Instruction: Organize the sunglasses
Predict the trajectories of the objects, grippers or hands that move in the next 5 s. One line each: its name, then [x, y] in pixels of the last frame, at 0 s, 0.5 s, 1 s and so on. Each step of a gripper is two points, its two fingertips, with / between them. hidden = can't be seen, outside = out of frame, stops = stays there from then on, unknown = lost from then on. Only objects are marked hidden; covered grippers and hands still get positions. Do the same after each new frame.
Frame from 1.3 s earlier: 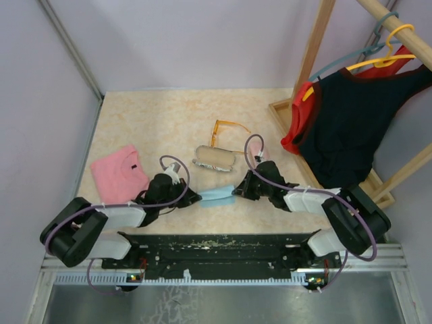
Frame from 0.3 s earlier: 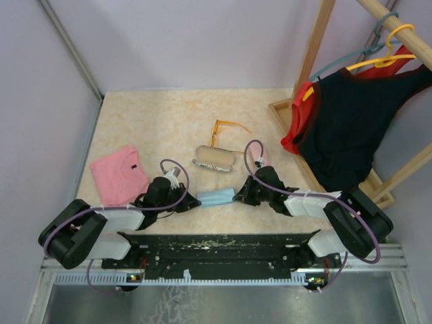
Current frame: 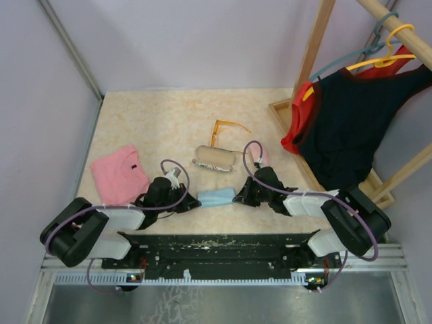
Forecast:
robot's left gripper: [200, 203]/[200, 203] [200, 203]/[201, 202] [200, 202]/[200, 202] [196, 201]/[200, 200] [186, 196]/[194, 194] [200, 187]/[200, 187] [203, 191]/[203, 191] [201, 187]/[201, 187] [183, 165]/[190, 165] [179, 151]/[184, 149] [186, 152]/[191, 151]
robot's right gripper: [234, 200]/[234, 200] [234, 201]/[234, 201] [233, 200]/[234, 200] [233, 198]/[237, 199] [238, 192]/[244, 193] [224, 188]/[225, 188] [224, 190]/[225, 190] [225, 188]/[227, 188] [237, 172]/[242, 173] [240, 171]/[245, 171] [238, 167]/[242, 167]

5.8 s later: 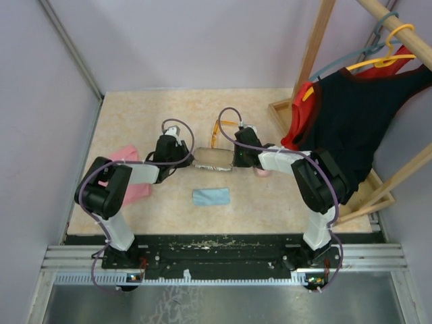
robot's left gripper: [190, 158]/[194, 158] [190, 162]/[193, 161] [189, 165]/[192, 164] [180, 165]/[186, 163] [181, 175]/[188, 175] [177, 185]/[184, 184] [176, 185]/[183, 183] [175, 183]/[182, 182] [173, 183]/[180, 182] [179, 188]/[186, 187] [185, 194]/[193, 193]
robot's right gripper: [234, 163]/[237, 164] [233, 164]/[237, 164] [234, 164]/[237, 164] [240, 162]/[247, 162] [241, 176]/[251, 174] [224, 193]/[232, 188] [223, 192]/[230, 187] [222, 192]/[228, 187] [223, 192]/[226, 190] [223, 190]/[223, 190] [220, 189]/[221, 189]

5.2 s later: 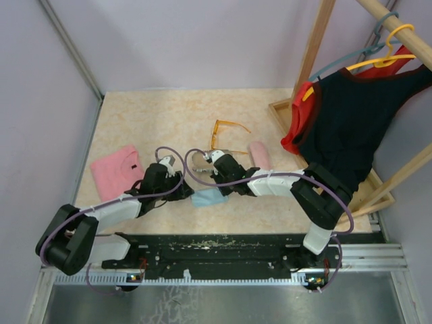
light blue cleaning cloth: [209, 197] [209, 197] [209, 197] [209, 197] [209, 197] [209, 197] [210, 191] [210, 180] [213, 169] [213, 165] [213, 163]
robot's left gripper: [185, 192]/[193, 191] [188, 194]/[196, 193] [191, 192]/[198, 191] [192, 191]/[196, 190] [193, 190]/[194, 190] [193, 191]/[193, 191] [193, 184]/[193, 184] [197, 171]/[197, 171] [197, 164]/[197, 164] [196, 158]/[196, 158] [197, 156]/[197, 156]
robot's right gripper: [220, 189]/[220, 189] [220, 189]/[220, 189] [220, 189]/[220, 189] [220, 189]/[220, 189] [220, 190]/[221, 190] [225, 192]/[225, 192] [226, 186]/[226, 186] [223, 175]/[224, 175] [226, 160]/[226, 160] stops

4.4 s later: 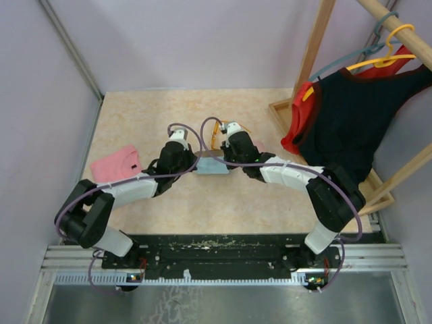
robot's left gripper: [197, 158]/[197, 158] [197, 156]/[197, 156] [197, 155]/[197, 155] [198, 154]/[198, 154] [199, 153]/[199, 153] [198, 153]/[198, 153] [197, 153]/[198, 153] [195, 152]/[199, 152] [194, 153]/[199, 152] [193, 152]/[199, 152] [186, 155]/[193, 153]
robot's right gripper: [225, 158]/[225, 158] [227, 159]/[227, 158] [226, 155]/[226, 155] [227, 156]/[227, 156] [228, 155]/[228, 155] [227, 153]/[227, 153] [228, 153]/[228, 153] [226, 154]/[229, 153] [225, 154]/[232, 152] [227, 151]/[236, 148] [229, 141]/[236, 138]

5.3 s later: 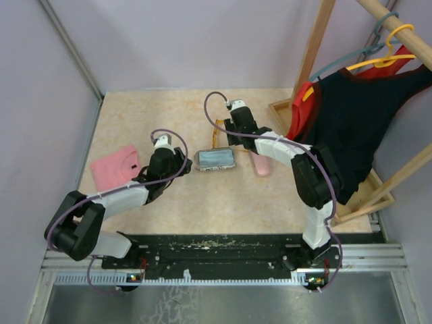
orange sunglasses: [227, 136] [227, 136] [227, 136] [227, 136] [227, 135] [225, 133] [224, 125] [225, 115] [231, 118] [233, 143] [232, 173]
robot's left gripper: [182, 163]/[190, 161] [184, 144]/[194, 142] [178, 148]/[189, 147] [174, 155]/[185, 154] [173, 156]/[185, 154] [174, 156]/[185, 155] [173, 157]/[185, 156] [172, 156]/[183, 155] [166, 155]/[178, 154] [163, 160]/[174, 158] [164, 164]/[175, 162]
robot's right gripper: [230, 138]/[237, 136] [244, 138]/[253, 137] [234, 120]/[246, 112] [229, 127]/[236, 118] [229, 127]/[233, 123] [231, 126]/[232, 124] [233, 125]/[233, 125] [235, 113]/[235, 113] [250, 113]/[250, 113] [257, 168]/[258, 168] [254, 200]/[254, 200]

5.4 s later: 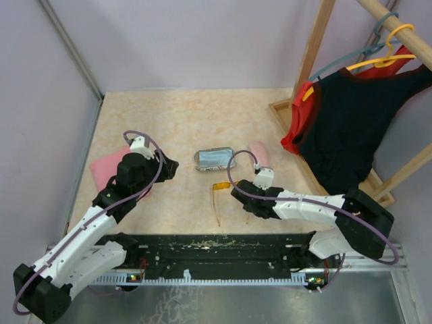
orange sunglasses: [232, 198] [231, 198] [231, 198] [231, 198] [231, 198] [231, 198] [228, 195] [225, 193] [227, 189] [229, 185] [231, 181]
robot's left gripper: [165, 164]/[176, 163] [166, 165]/[177, 163] [166, 165]/[177, 164] [161, 164]/[173, 163] [150, 162]/[162, 160] [151, 162]/[162, 160] [151, 163]/[163, 160] [151, 163]/[163, 160] [161, 164]/[172, 162] [189, 169]/[199, 170] [197, 173]/[206, 173]
robot's right gripper: [250, 203]/[252, 203] [247, 200]/[255, 200] [236, 190]/[240, 186] [226, 183]/[229, 177] [232, 186]/[234, 181] [230, 185]/[232, 180] [230, 184]/[231, 182] [230, 182]/[231, 181] [241, 184]/[241, 184] [236, 178]/[237, 177] [237, 173]/[238, 172]

